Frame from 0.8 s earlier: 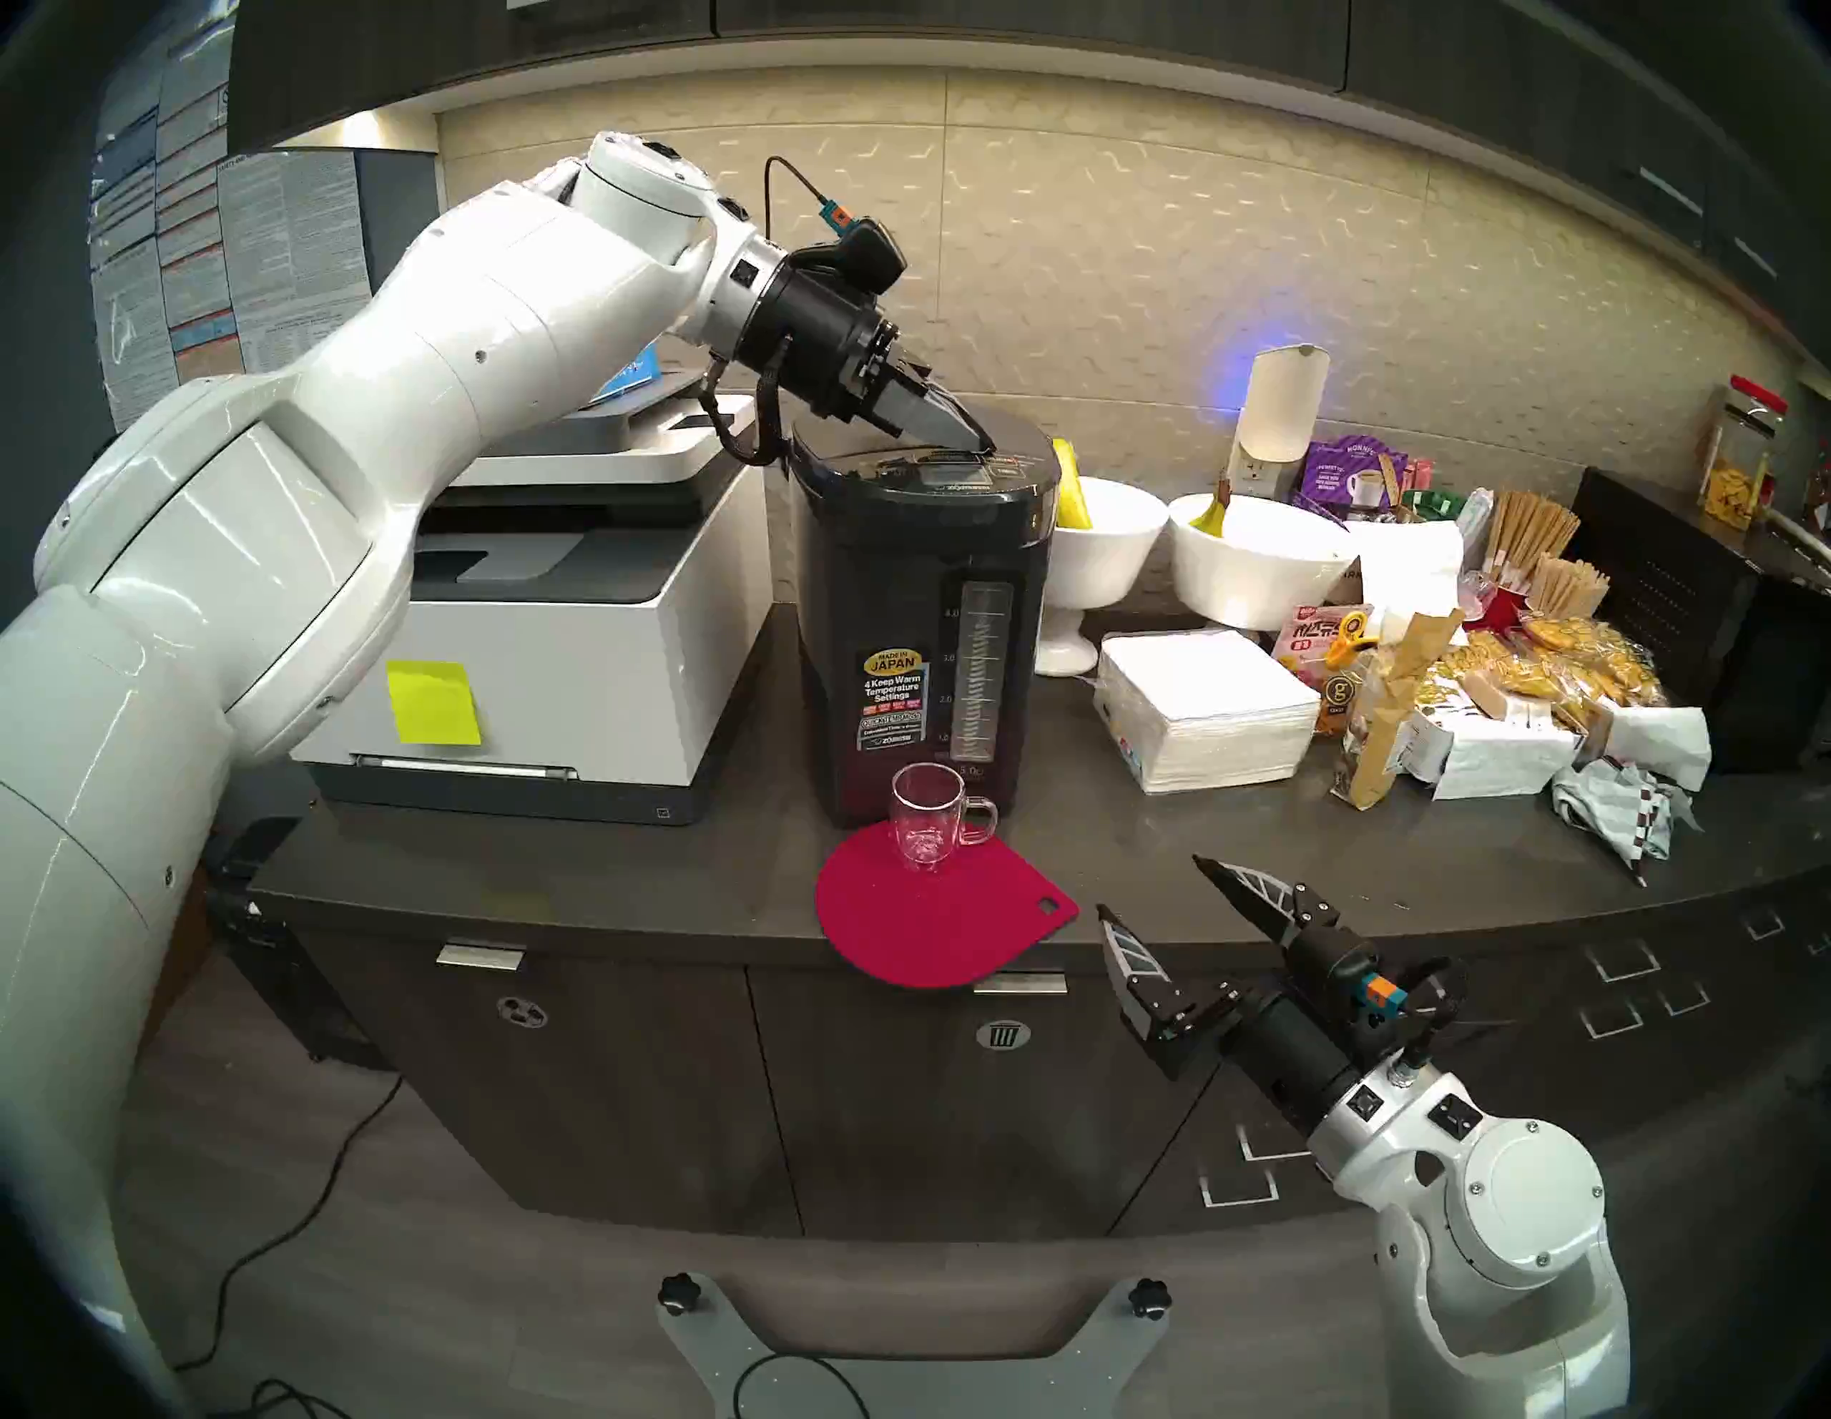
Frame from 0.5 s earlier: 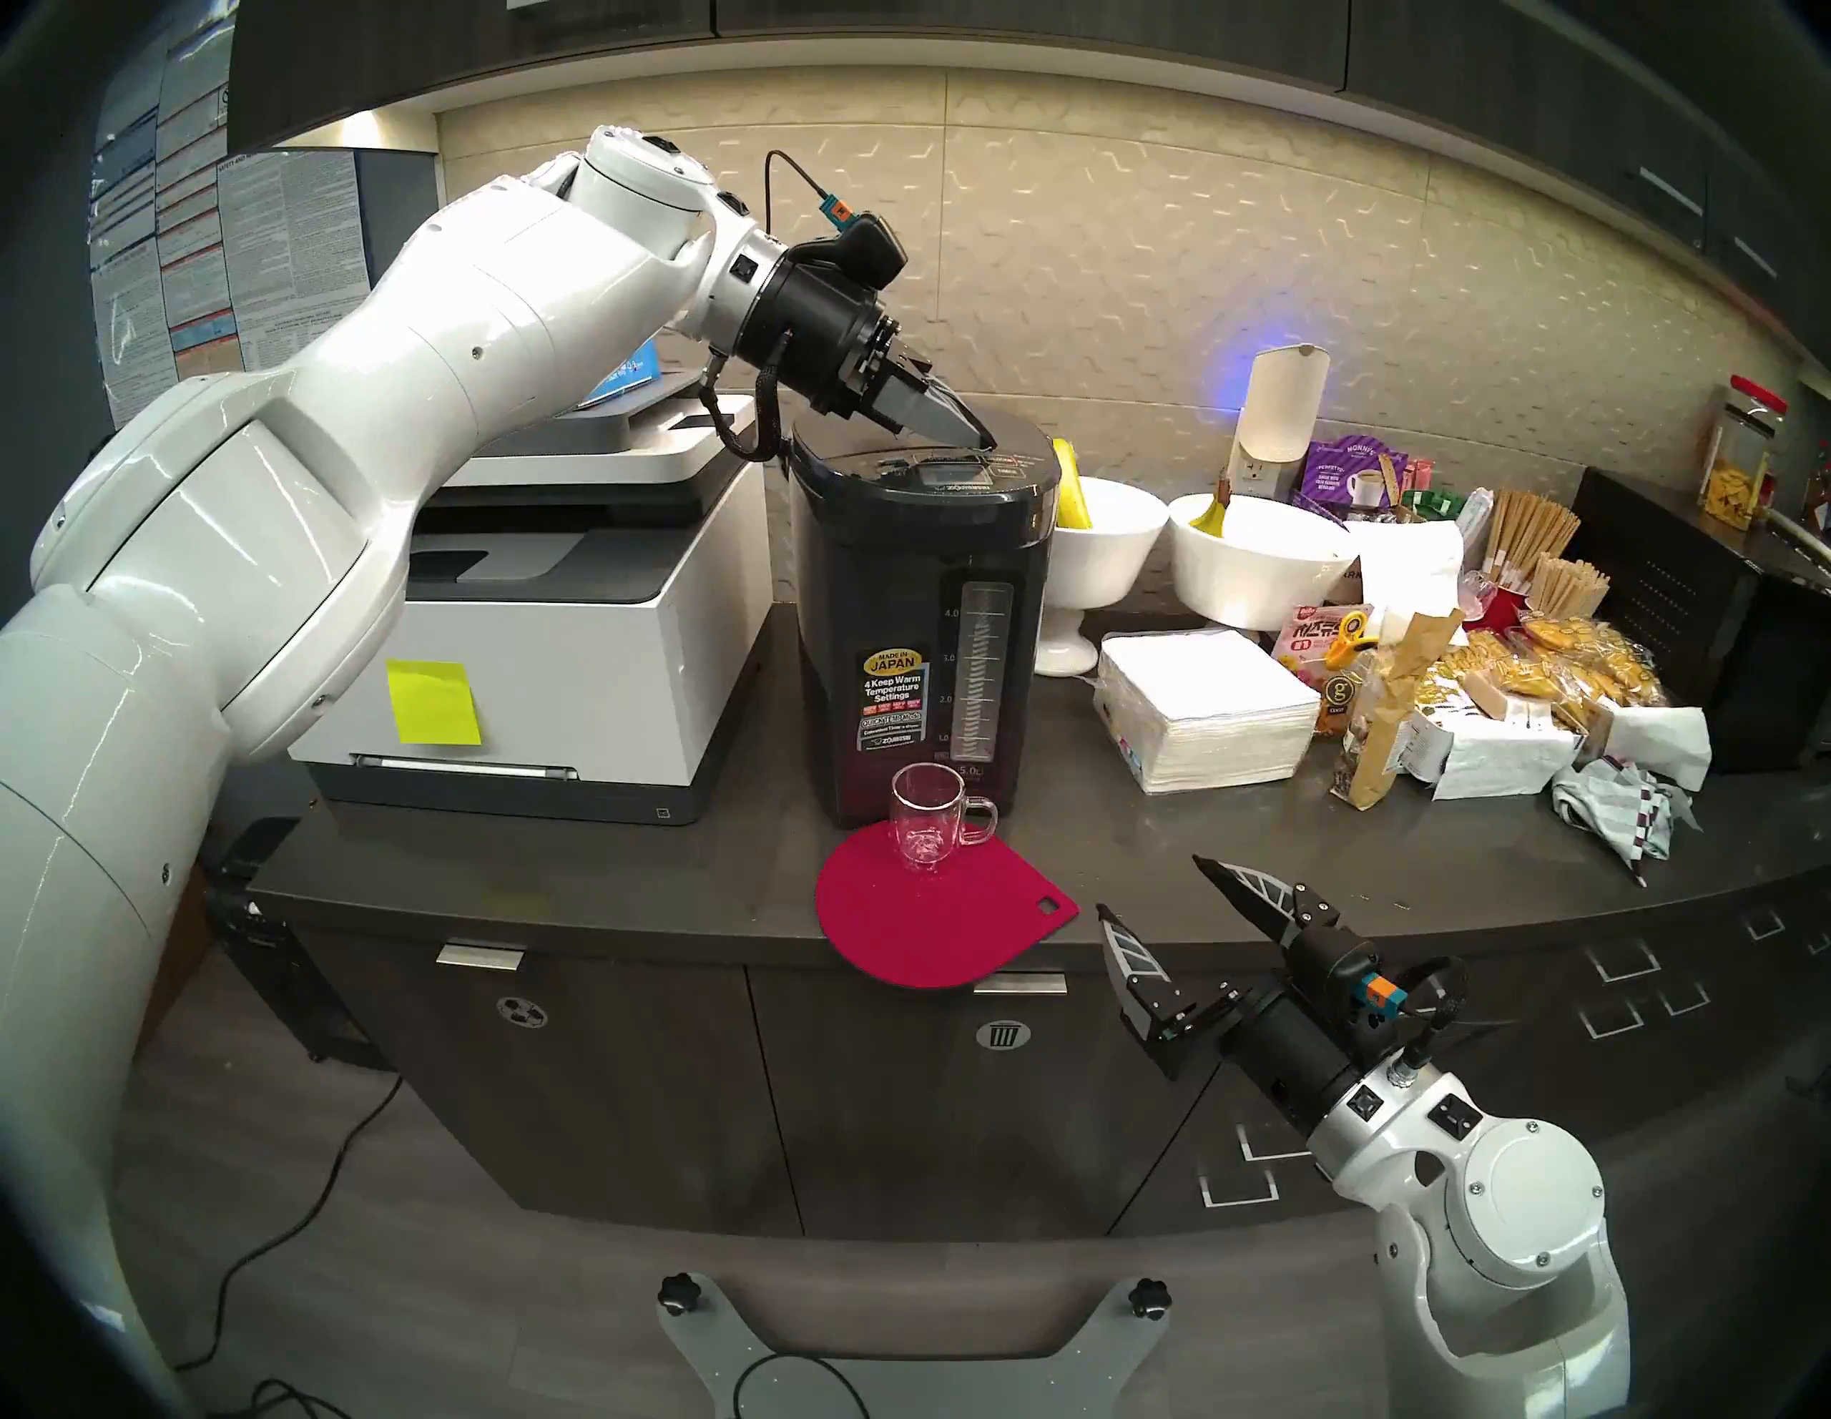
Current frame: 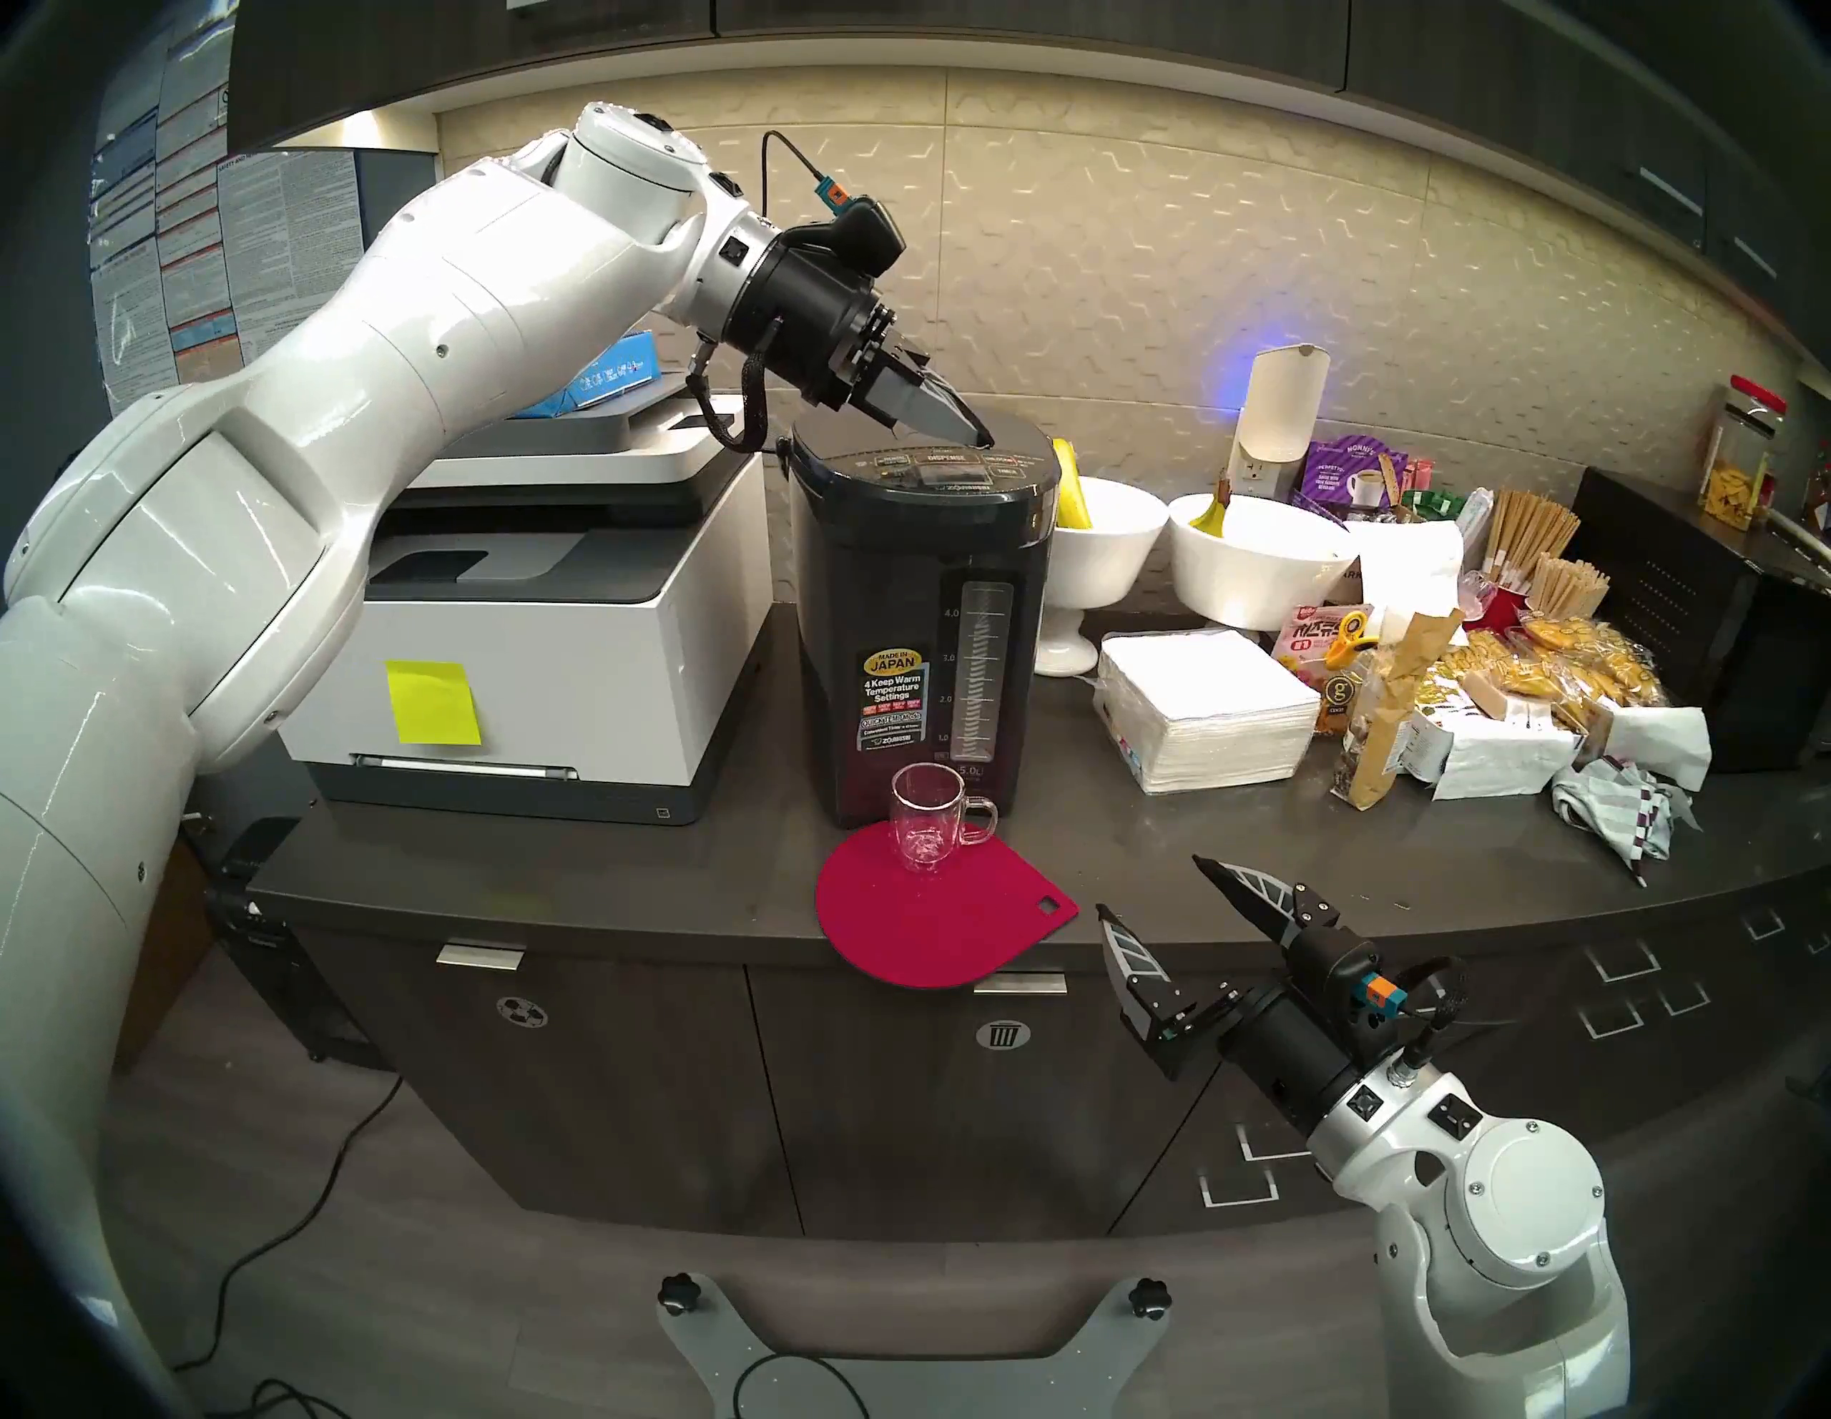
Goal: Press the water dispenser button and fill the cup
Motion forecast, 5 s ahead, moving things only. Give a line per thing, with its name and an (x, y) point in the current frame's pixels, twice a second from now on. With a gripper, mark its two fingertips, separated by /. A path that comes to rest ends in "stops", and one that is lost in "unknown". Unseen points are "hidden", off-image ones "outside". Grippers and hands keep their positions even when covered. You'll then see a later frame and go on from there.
robot's left gripper: (987, 432)/(987, 434) (971, 437)/(971, 438) (961, 445)/(961, 447) (955, 452)/(955, 454) stops

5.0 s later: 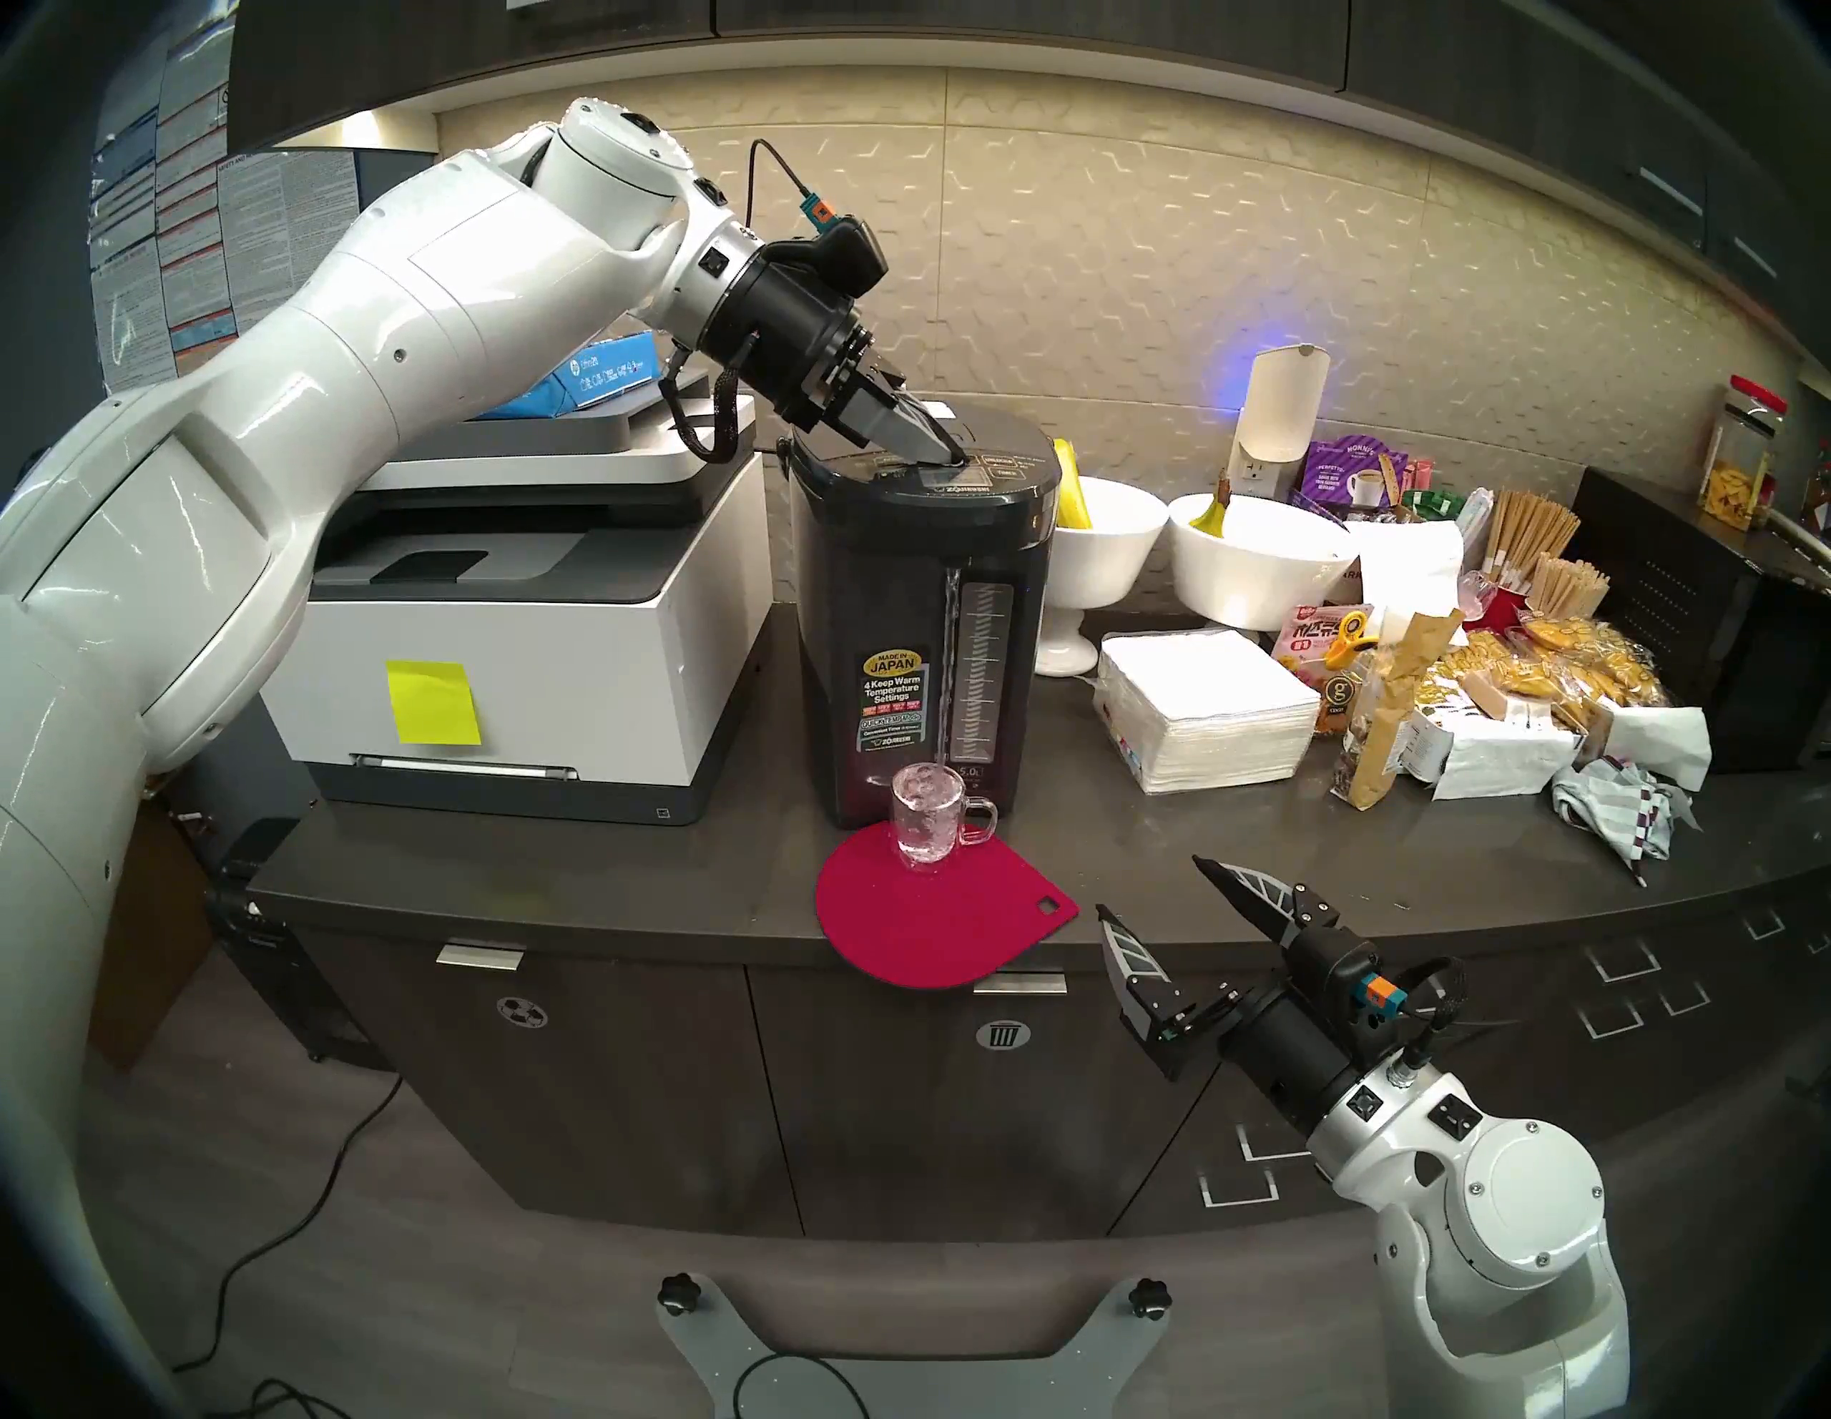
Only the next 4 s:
robot's left gripper: (955, 460)/(955, 462) (987, 312)/(987, 314) (985, 203)/(985, 205) (918, 230)/(917, 233) (827, 212)/(827, 215) (823, 244)/(825, 247) (753, 309)/(756, 311) (739, 335)/(742, 337) (691, 318)/(695, 320)

